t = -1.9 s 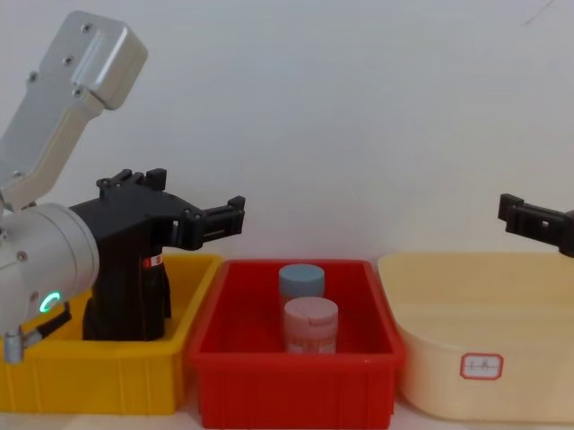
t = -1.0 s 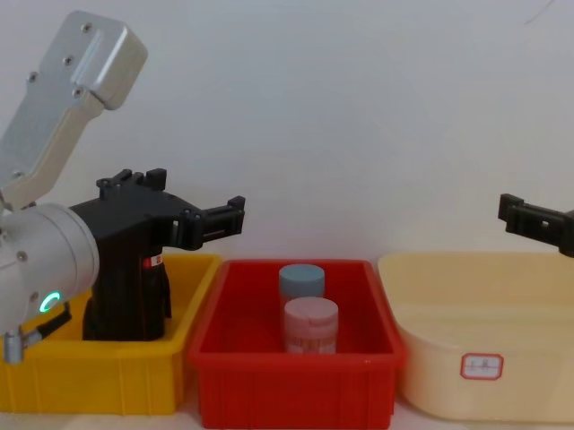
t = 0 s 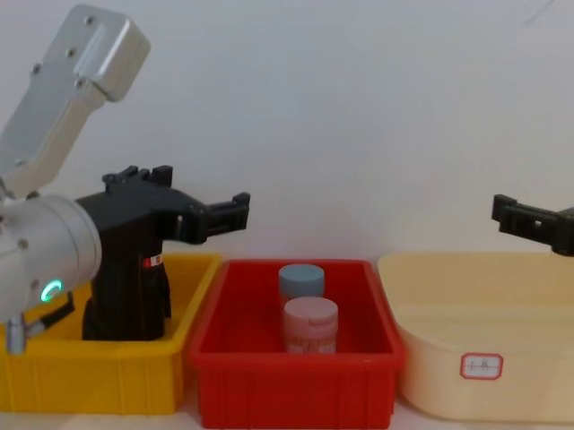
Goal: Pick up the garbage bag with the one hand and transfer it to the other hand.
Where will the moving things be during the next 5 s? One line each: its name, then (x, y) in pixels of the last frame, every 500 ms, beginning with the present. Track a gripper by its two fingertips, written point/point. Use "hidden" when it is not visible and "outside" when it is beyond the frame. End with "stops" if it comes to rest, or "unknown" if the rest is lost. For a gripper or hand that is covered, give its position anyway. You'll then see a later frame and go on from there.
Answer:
left gripper: (164, 176)/(244, 211) (135, 124)/(211, 148) (81, 113)/(153, 130) (29, 155)/(97, 170) (37, 187)/(100, 202) (78, 206)/(138, 222) (97, 224)/(157, 241) (103, 228)/(161, 245) (109, 232)/(165, 250) (119, 233)/(158, 248) (128, 234)/(151, 245)
right gripper: (498, 211)/(572, 191) (435, 165)/(497, 156) (371, 154)/(421, 150) (311, 191)/(353, 186) (260, 226)/(298, 220) (240, 267)/(275, 258) (247, 286)/(281, 275) (257, 305)/(288, 292) (266, 323)/(296, 309) (273, 324)/(294, 313) (280, 324)/(292, 316)

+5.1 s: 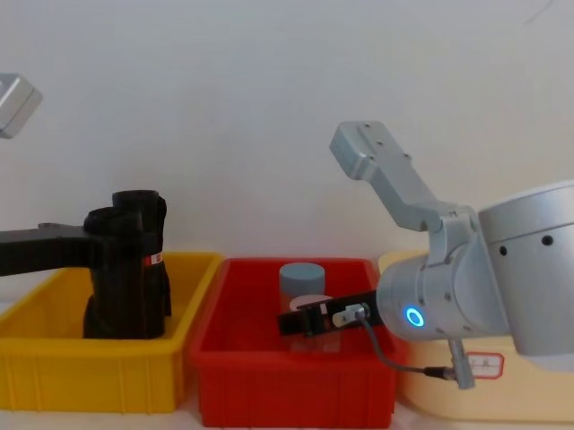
black garbage bag roll: (117, 290) (117, 290) (117, 290) (120, 258) (177, 182) (239, 121) (325, 120) (402, 119) (442, 114) (451, 112) (454, 111)
pink-lidded toothpick jar: (315, 341) (315, 341) (315, 341) (309, 309) (371, 231) (437, 173) (512, 190) (571, 224) (554, 306) (509, 321) (509, 321)
left gripper: (129, 234)/(150, 245) (129, 234)/(150, 245) (129, 234)/(150, 245) (134, 201)/(155, 211) (187, 124)/(209, 130) (247, 63)/(270, 65) (337, 63)/(357, 64) (417, 61)/(436, 61) (457, 55)/(476, 53) (465, 54)/(484, 52) (468, 53)/(486, 51)
right gripper: (280, 324)/(292, 316) (280, 324)/(292, 316) (280, 324)/(292, 316) (275, 289)/(288, 282) (337, 210)/(352, 204) (403, 149)/(419, 145) (487, 165)/(503, 162) (552, 180)/(570, 177) (543, 190)/(572, 185) (528, 190)/(569, 182) (489, 174)/(546, 165)

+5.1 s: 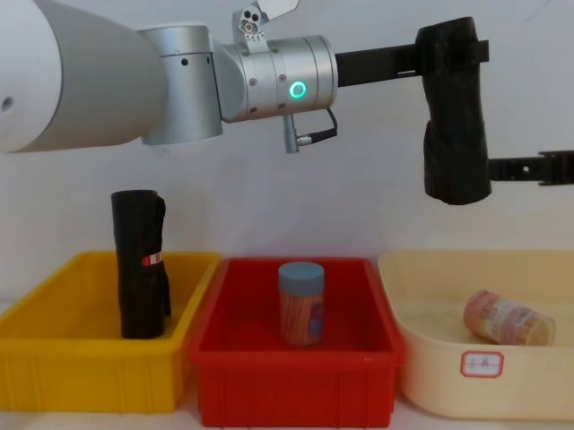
black garbage bag roll: (455, 111) (455, 111) (455, 111) (455, 111) (454, 111) (453, 112) (452, 112) (450, 112) (449, 113) (477, 112) (523, 109)
left gripper: (468, 53)/(487, 51) (468, 53)/(488, 51) (468, 53)/(488, 51) (468, 53)/(488, 51) (468, 53)/(488, 51) (468, 53)/(488, 51) (468, 53)/(488, 51) (468, 53)/(488, 51) (466, 53)/(491, 51) (459, 54)/(498, 50) (450, 55)/(506, 49)
right gripper: (481, 170)/(541, 162) (456, 135)/(503, 128) (417, 118)/(472, 112) (425, 127)/(494, 117) (419, 128)/(486, 117) (400, 131)/(465, 118) (401, 134)/(457, 122) (408, 135)/(442, 126) (410, 135)/(437, 128) (437, 133)/(464, 126) (483, 130)/(509, 124)

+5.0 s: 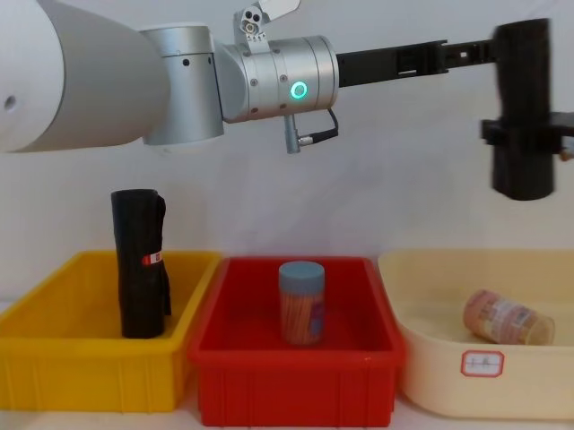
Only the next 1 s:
black garbage bag roll: (523, 109) (570, 125) (553, 240)
right gripper: (483, 130)/(509, 124) (536, 141)/(563, 134) (515, 149)/(564, 141)

